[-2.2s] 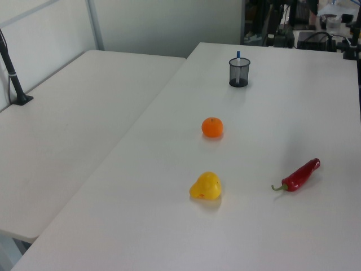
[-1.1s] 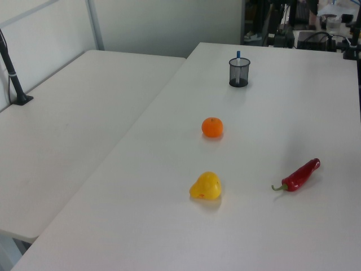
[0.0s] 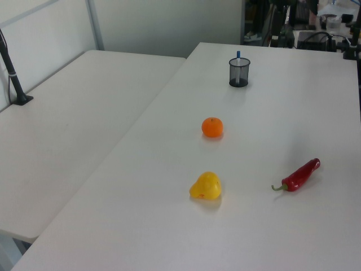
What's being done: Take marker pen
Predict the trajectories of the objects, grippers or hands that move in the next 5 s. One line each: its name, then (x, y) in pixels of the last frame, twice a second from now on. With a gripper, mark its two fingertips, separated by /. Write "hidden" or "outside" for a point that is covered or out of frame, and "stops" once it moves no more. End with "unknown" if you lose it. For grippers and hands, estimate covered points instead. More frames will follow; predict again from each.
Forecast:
blue and white marker pen: (238, 68) (238, 68) (238, 68) (238, 68) (238, 68) (238, 68) (238, 68) (239, 68) (239, 67) (238, 63) (238, 48)
gripper: (277, 38)/(273, 47) (271, 35)/(261, 43) (259, 37)/(243, 43) (256, 37)/(238, 41) (254, 42)/(236, 45) (247, 48)/(234, 49) (242, 55)/(234, 55) (241, 57)/(233, 57) (238, 58)/(234, 58) (237, 56)/(234, 56) (236, 35)/(233, 35)

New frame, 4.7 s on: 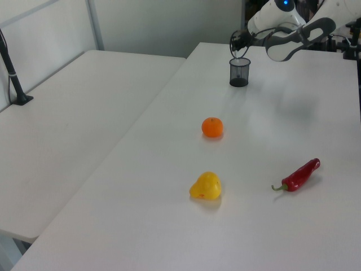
blue and white marker pen: (237, 60) (239, 40) (239, 30) (237, 45) (239, 71) (251, 93) (259, 112) (256, 132) (256, 143) (253, 152) (254, 148)
gripper: (236, 50)/(233, 50) (238, 24)/(234, 24) (239, 15)/(235, 14) (234, 32)/(231, 33) (232, 60)/(228, 61) (241, 86)/(238, 88) (245, 108)/(244, 110) (243, 128)/(242, 131) (242, 140)/(241, 142) (242, 133)/(238, 143) (251, 102)/(245, 115)

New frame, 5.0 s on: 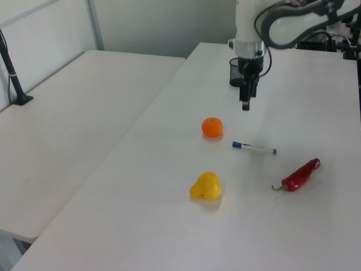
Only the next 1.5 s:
gripper: (252, 98)/(246, 111) (271, 61)/(263, 71) (281, 39)/(272, 47) (269, 35)/(266, 43)

